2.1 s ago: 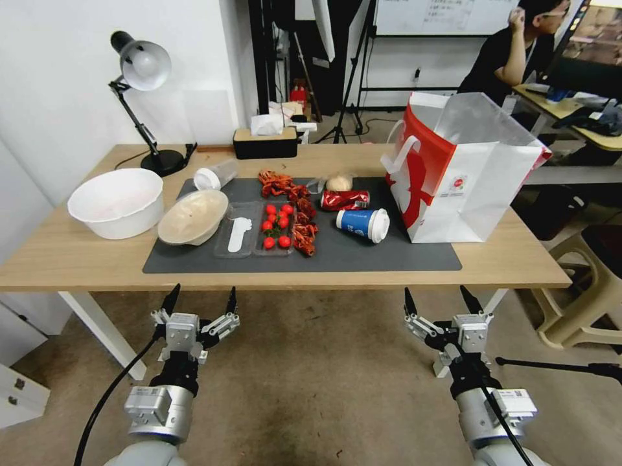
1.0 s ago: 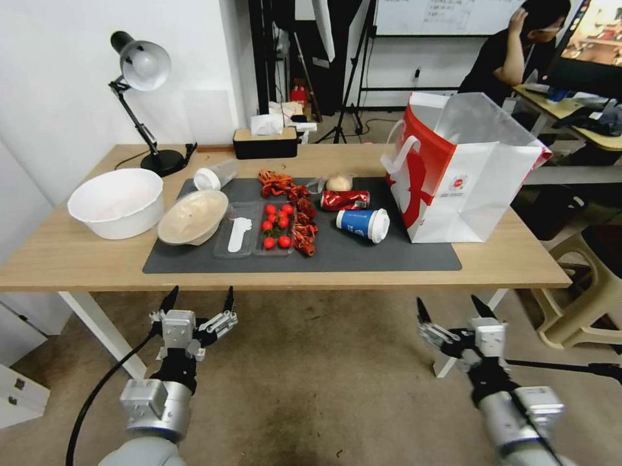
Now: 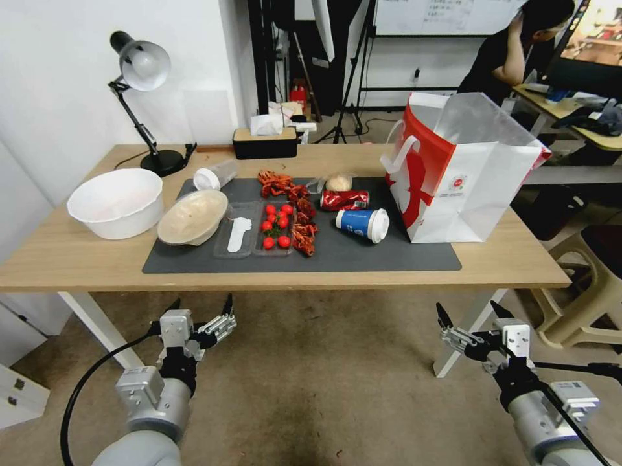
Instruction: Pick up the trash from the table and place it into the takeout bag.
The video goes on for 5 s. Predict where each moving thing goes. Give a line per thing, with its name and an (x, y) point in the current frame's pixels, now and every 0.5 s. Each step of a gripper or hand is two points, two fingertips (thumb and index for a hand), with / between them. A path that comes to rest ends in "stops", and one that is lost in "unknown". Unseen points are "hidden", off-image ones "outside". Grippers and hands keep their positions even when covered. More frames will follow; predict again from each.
blue paper cup with white lid: (363, 224) (363, 224) (363, 224) (363, 224) (363, 224) (363, 224) (363, 223) (362, 223) (359, 222) (361, 211) hidden
seated person's hand: (522, 20)/(523, 12) (525, 21)/(528, 13) (532, 18)/(535, 8) (527, 17)/(529, 9) (535, 16)/(537, 5) (532, 16)/(534, 6) (533, 15)/(536, 6) (535, 15)/(539, 6) (540, 14)/(546, 5) stops
robot's left gripper: (182, 300)/(231, 295) (184, 299)/(233, 294) (185, 297)/(233, 292) (179, 303)/(227, 295) (177, 304)/(225, 296) (174, 302)/(223, 294) (174, 303)/(222, 294) (171, 302)/(219, 293) stops
robot's right gripper: (492, 300)/(439, 302) (490, 297)/(437, 300) (470, 245)/(423, 255) (443, 189)/(407, 207) (402, 202)/(372, 221) (385, 189)/(356, 209) (382, 197)/(355, 218) (381, 208)/(355, 227) (372, 216)/(353, 231) (380, 181)/(360, 195) (493, 51)/(456, 63)

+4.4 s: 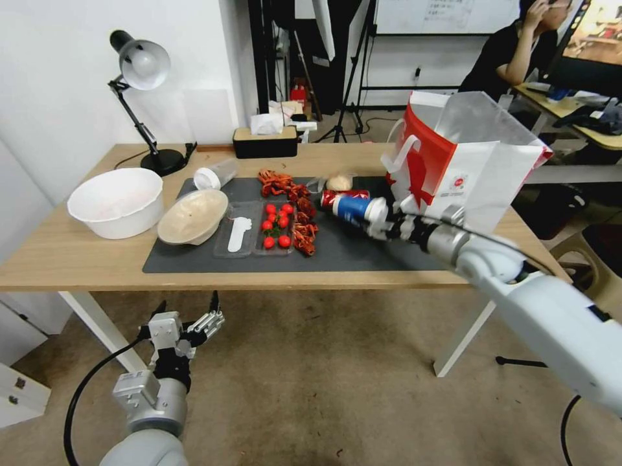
robot's right gripper: (374, 202)/(356, 215) (447, 60)/(414, 73) (525, 82)/(483, 91) (522, 95)/(471, 104) (462, 84)/(413, 90) (475, 178)/(420, 183) (466, 218)/(414, 220) (421, 214)/(378, 225) (371, 180)/(342, 205) (339, 167)/(323, 200) (329, 165)/(321, 199)

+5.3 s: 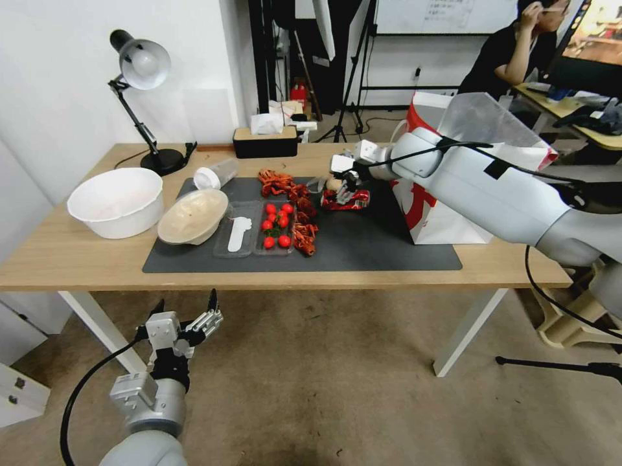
robot's right gripper: (333, 163)/(327, 197) (342, 165)/(337, 198) (340, 166)/(336, 198) (337, 168)/(333, 199) (341, 170)/(337, 201) (336, 174)/(332, 205) (334, 178)/(330, 209) (336, 183)/(331, 213) (342, 185)/(336, 214) (345, 187)/(339, 215) (341, 196)/(338, 212)

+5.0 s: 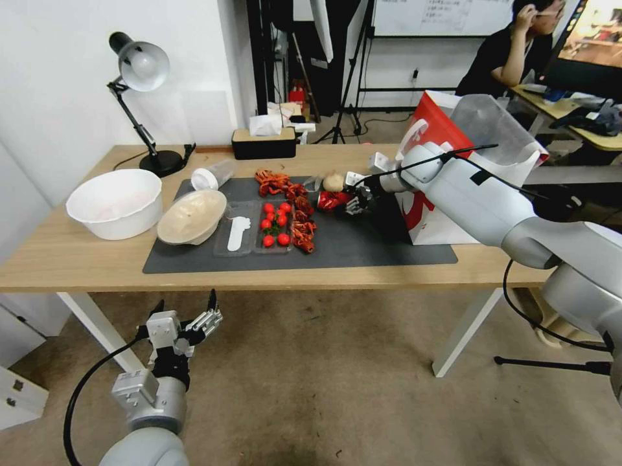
crushed red soda can: (340, 199) (334, 198) (335, 149) (335, 99) (446, 37) (482, 75) hidden hidden hidden hidden hidden
seated person's hand: (533, 16)/(535, 9) (514, 23)/(507, 16) stops
robot's right gripper: (341, 196)/(338, 212) (335, 197)/(332, 209) (326, 157)/(322, 170) (333, 109)/(323, 124) (466, 43)/(441, 48) (498, 78)/(474, 82) (508, 81)/(467, 87) (501, 79)/(443, 87) (463, 103)/(409, 108) (469, 184)/(417, 185) (479, 266)/(429, 261)

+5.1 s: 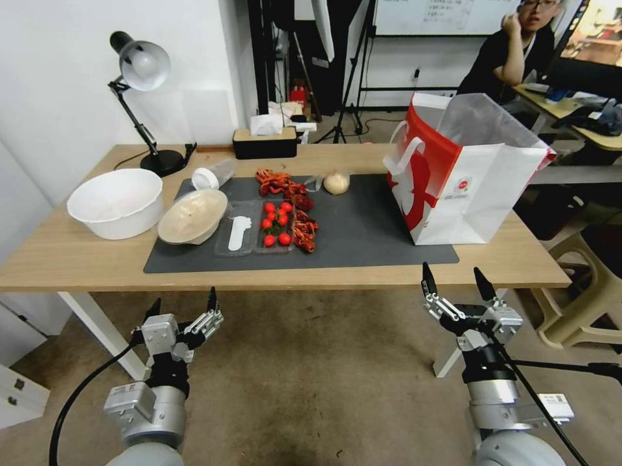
robot's right gripper: (477, 267)/(428, 262) (452, 261)/(406, 260) (428, 224)/(384, 228) (397, 185)/(354, 192) (365, 163)/(324, 166) (369, 150)/(329, 151) (367, 152)/(328, 153) (358, 158)/(322, 160) (357, 170)/(323, 172) (351, 172)/(318, 175) (355, 177)/(323, 179)

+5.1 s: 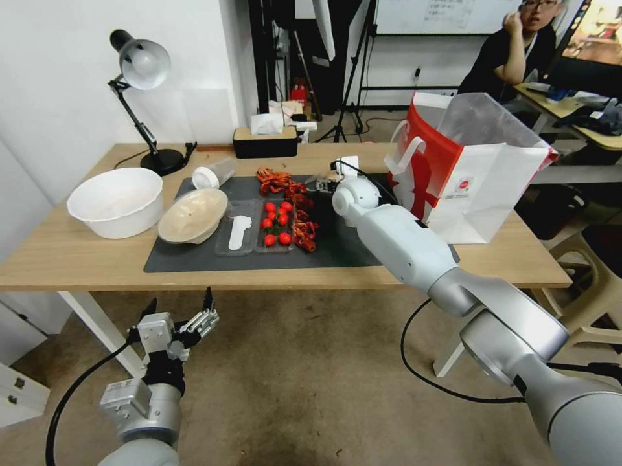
bun in clear plastic wrap: (336, 182) (335, 181) (335, 180) (334, 178) (338, 155) (377, 100) (451, 71) (487, 78) hidden hidden hidden
robot's right gripper: (355, 177)/(323, 179) (354, 178)/(323, 180) (350, 181)/(325, 182) (339, 183)/(333, 184) (342, 161)/(339, 161) (367, 107)/(364, 108) (479, 72)/(475, 72) (503, 84)/(478, 86) (526, 86)/(465, 93) (510, 85)/(451, 89) (448, 125)/(400, 126)

